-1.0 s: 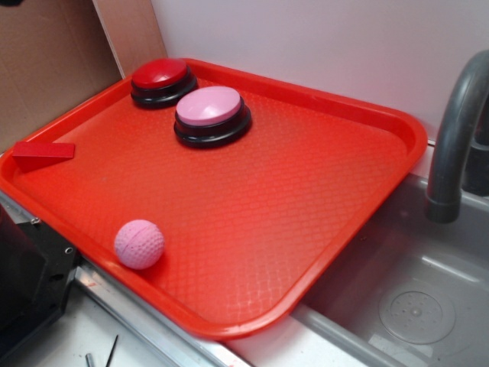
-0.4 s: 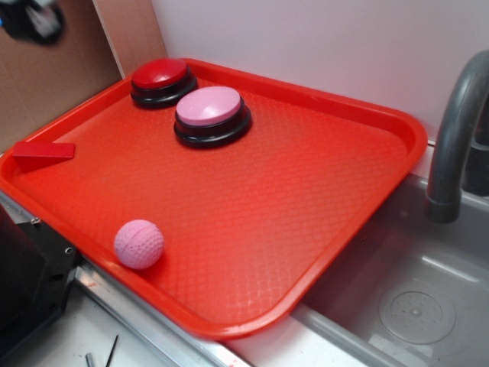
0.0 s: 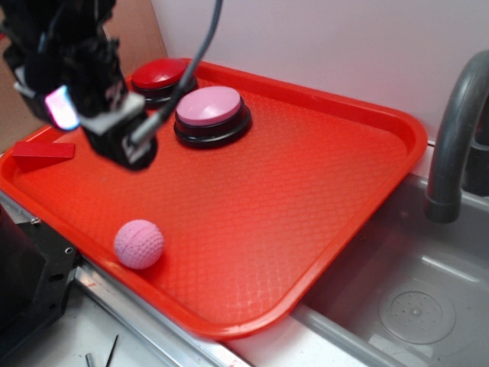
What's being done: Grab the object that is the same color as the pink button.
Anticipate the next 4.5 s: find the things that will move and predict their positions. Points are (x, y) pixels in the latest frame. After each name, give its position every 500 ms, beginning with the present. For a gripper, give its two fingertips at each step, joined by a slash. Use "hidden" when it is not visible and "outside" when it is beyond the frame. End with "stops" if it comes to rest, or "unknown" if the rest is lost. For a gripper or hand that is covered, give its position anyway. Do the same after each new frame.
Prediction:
pink dimpled ball: (139, 245) (139, 245) (139, 245) (139, 245) (139, 245) (145, 241) (147, 227) (136, 184) (111, 74) (100, 44)
robot's right gripper: (77, 129)/(128, 157) (118, 201)/(157, 232) (137, 210)/(169, 246) (134, 212)/(167, 248) (91, 250)/(129, 280) (143, 244)/(177, 276) (157, 251)/(189, 277) (152, 186)/(172, 208) (124, 85)/(144, 101) (119, 59)/(145, 67)

